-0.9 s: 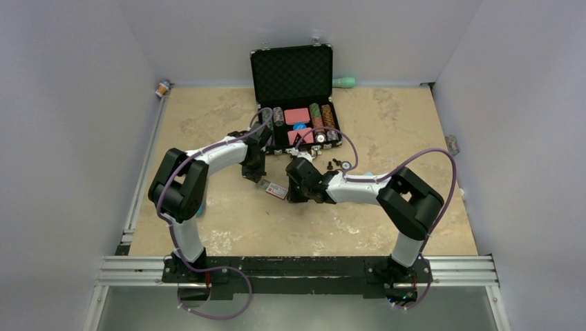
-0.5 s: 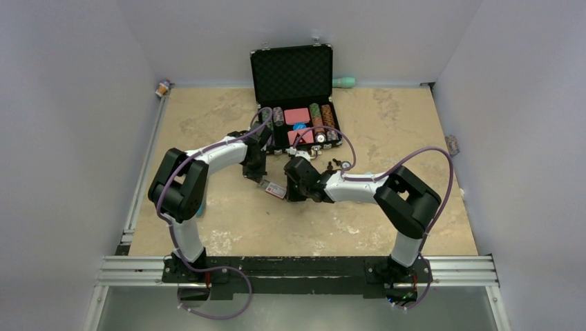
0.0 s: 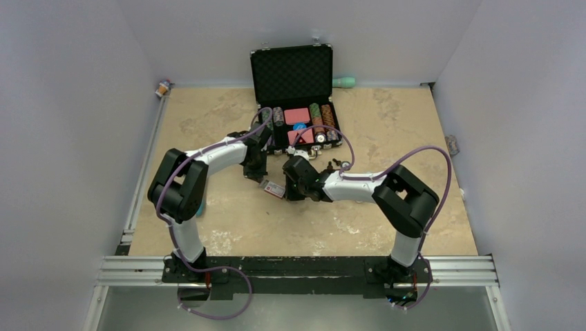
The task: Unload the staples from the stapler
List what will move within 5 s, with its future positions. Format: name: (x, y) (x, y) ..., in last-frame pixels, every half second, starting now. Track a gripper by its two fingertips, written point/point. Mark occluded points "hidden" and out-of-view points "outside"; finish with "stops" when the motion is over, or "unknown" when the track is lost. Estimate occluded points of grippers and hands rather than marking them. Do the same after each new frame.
robot's left gripper: (260, 181)/(260, 181) (264, 182)/(264, 182) (266, 183)/(266, 183) (264, 188)/(264, 188) (261, 194)/(261, 194) (247, 183)/(251, 182) (221, 187)/(244, 189) (210, 194)/(234, 199) (207, 197)/(231, 203) stops
robot's right gripper: (286, 195)/(286, 195) (286, 195)/(286, 195) (286, 195)/(286, 195) (286, 195)/(286, 195) (290, 195)/(290, 195) (292, 185)/(298, 185) (296, 175)/(315, 173) (309, 164)/(334, 160) (344, 159)/(366, 157) (380, 176)/(394, 172) (377, 180)/(391, 177)

